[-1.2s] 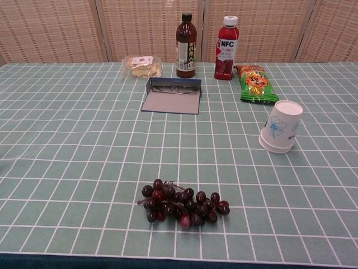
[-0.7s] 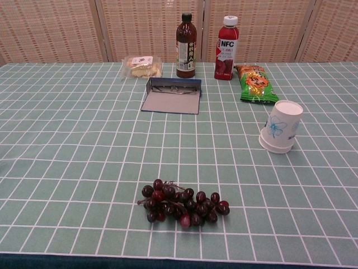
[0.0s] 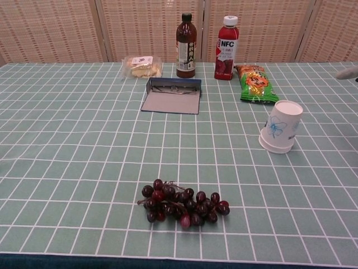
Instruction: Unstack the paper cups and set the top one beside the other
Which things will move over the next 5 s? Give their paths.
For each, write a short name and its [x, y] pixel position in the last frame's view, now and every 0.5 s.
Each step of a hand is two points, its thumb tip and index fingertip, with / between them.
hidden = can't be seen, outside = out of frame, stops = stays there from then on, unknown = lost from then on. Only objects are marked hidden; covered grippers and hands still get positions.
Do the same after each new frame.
white floral paper cup: [281, 124] [281, 124] [281, 124] [281, 124] [281, 124] [282, 121] [290, 95] [321, 76] [341, 100] [333, 121] [324, 127]
five-fingered robot hand: [357, 123]/[336, 77] [326, 121]/[295, 82] [306, 120]/[278, 89] [299, 119]/[275, 95] [295, 118]/[275, 101] [296, 114]/[276, 98] [305, 88]/[286, 71] [341, 67]/[318, 49] [357, 92]/[338, 76] [351, 115]/[329, 98] [338, 122]/[319, 106]

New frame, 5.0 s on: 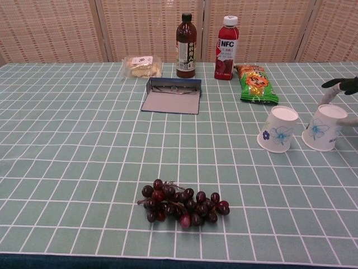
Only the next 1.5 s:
five-fingered robot hand: [337, 122]/[318, 106] [346, 113]/[321, 71] outside outside

